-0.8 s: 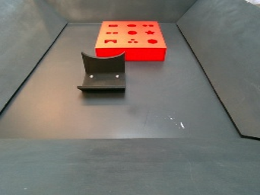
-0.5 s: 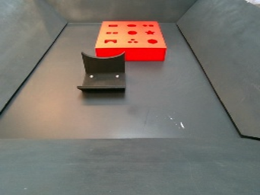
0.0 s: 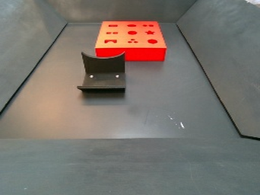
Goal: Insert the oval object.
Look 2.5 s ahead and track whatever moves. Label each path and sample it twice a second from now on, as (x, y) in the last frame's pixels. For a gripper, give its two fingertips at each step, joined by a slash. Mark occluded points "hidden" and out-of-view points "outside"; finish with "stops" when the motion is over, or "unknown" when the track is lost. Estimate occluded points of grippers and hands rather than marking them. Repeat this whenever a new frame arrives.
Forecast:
yellow oval peg: hidden hidden (128, 3) (131, 8) (133, 14) (132, 19)
robot gripper: outside outside outside outside (128, 8)/(139, 8) (127, 14)/(138, 14)

